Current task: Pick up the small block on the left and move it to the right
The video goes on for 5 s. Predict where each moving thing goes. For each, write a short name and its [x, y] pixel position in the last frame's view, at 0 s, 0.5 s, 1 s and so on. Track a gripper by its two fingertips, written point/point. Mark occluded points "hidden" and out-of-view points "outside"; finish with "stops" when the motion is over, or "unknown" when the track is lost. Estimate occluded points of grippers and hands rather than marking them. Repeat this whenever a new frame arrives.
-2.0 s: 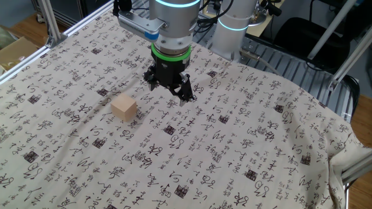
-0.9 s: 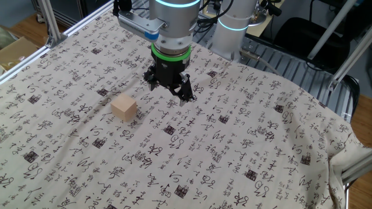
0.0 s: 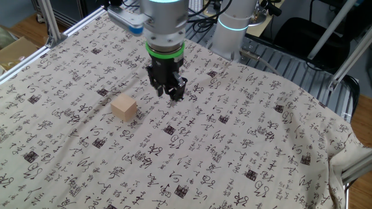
gripper: [175, 105]/[161, 95] [169, 101]/[167, 100] [166, 101]/[166, 101] [158, 104]/[158, 104] [147, 106]/[147, 106] [134, 105]/[134, 105] [130, 104]/[130, 104] stops

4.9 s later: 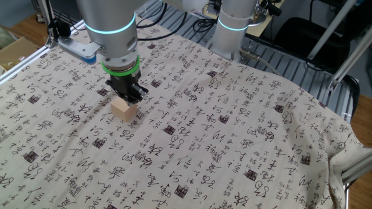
gripper: [131, 105]/[131, 105] [131, 104]/[131, 104] [131, 104]/[131, 104] [131, 104]/[131, 104] [132, 104]/[132, 104] [132, 101]/[132, 101] [126, 100]/[126, 100] [121, 99]/[121, 99] stops

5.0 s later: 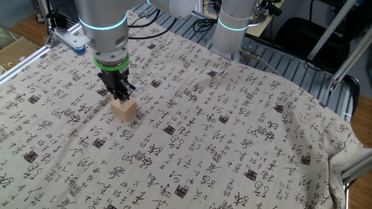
gripper: [121, 101]/[119, 100] [125, 105]/[116, 97] [128, 107]/[112, 95] [131, 110]/[110, 93] [131, 110]/[114, 97] [132, 111]/[112, 95] [132, 113]/[112, 97] [132, 114]/[113, 99] [133, 116]/[113, 100] stops

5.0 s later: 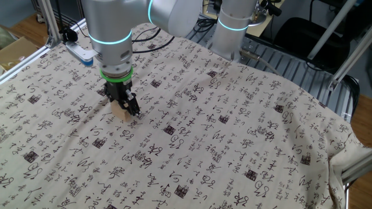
small wooden block: [124, 107] [124, 107] [124, 107] [123, 108] [123, 107] [123, 106] [124, 102] [128, 103] [134, 105] [138, 106] [139, 105]
gripper: [133, 117]/[113, 102] [133, 118]/[114, 103] [130, 117]/[115, 105] [129, 117]/[116, 107] [128, 117]/[116, 108] [128, 114]/[116, 106] [129, 109]/[117, 100] [132, 110]/[120, 101] [139, 113]/[127, 104] [144, 114]/[133, 104] [145, 115]/[133, 105]

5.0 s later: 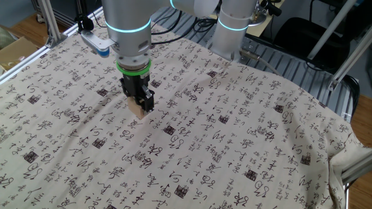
small wooden block: [139, 105] [139, 105] [139, 105] [140, 106] [143, 107] [152, 110] [161, 115] [167, 118] [171, 120] [170, 122] [170, 123]
gripper: [145, 115]/[133, 105] [145, 114]/[133, 105] [145, 114]/[132, 105] [146, 113]/[132, 105] [149, 114]/[135, 106] [161, 118]/[147, 110] [169, 123]/[156, 114] [177, 128]/[164, 118] [177, 128]/[164, 119] stops

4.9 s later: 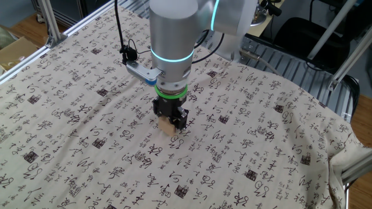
gripper: [177, 131]/[163, 122] [176, 133]/[163, 124] [175, 132]/[162, 123] [175, 134]/[162, 124] [175, 134]/[162, 123] [177, 134]/[161, 120] [179, 126]/[163, 112] [179, 116]/[163, 101] [175, 114]/[161, 100] [159, 111]/[155, 107] [141, 112]/[141, 112]

